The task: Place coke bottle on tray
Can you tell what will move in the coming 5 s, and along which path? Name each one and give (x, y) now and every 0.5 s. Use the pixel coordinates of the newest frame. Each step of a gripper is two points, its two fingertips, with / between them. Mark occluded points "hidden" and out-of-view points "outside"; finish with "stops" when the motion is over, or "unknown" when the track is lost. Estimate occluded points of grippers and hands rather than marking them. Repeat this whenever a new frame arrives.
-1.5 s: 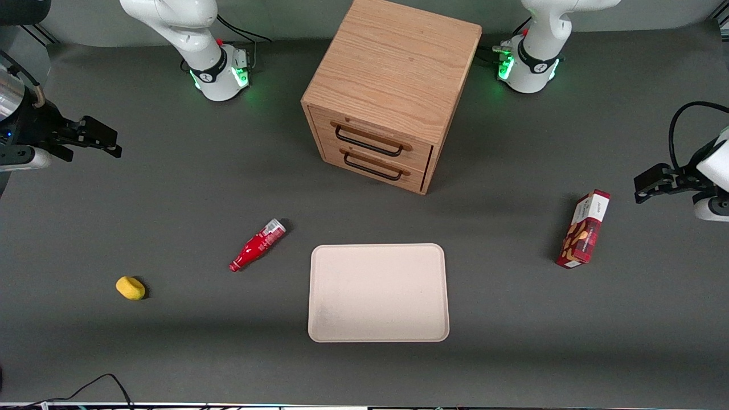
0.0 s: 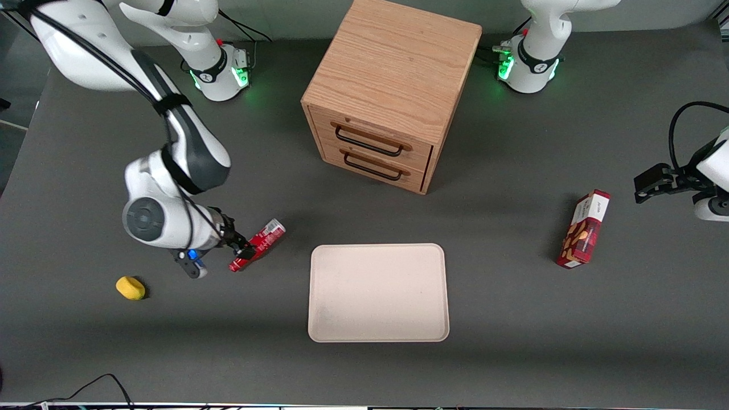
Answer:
red coke bottle: (259, 245) (259, 245) (259, 245) (259, 245) (256, 249) (265, 259) (300, 269) (321, 277) (324, 282) stops
gripper: (233, 223)/(254, 247) (257, 228)/(275, 251) (252, 229)/(270, 251) (259, 235)/(269, 248) (256, 239)/(267, 252) (248, 250)/(263, 261) (283, 261)/(303, 263) (315, 272)/(333, 271) (313, 280)/(331, 278) (314, 280)/(331, 279) (307, 280)/(337, 278)

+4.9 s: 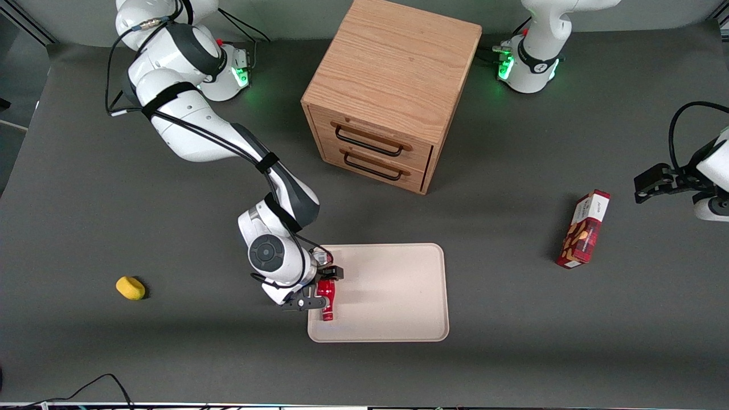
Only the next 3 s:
red coke bottle: (326, 282) (327, 282) (333, 282) (341, 280) (349, 279) (360, 278) (369, 277)
gripper: (308, 280)/(336, 278) (307, 280)/(337, 278) (306, 286)/(337, 283) (279, 285)/(314, 283) (189, 242)/(228, 241) (138, 188)/(179, 185) (101, 168)/(143, 166)

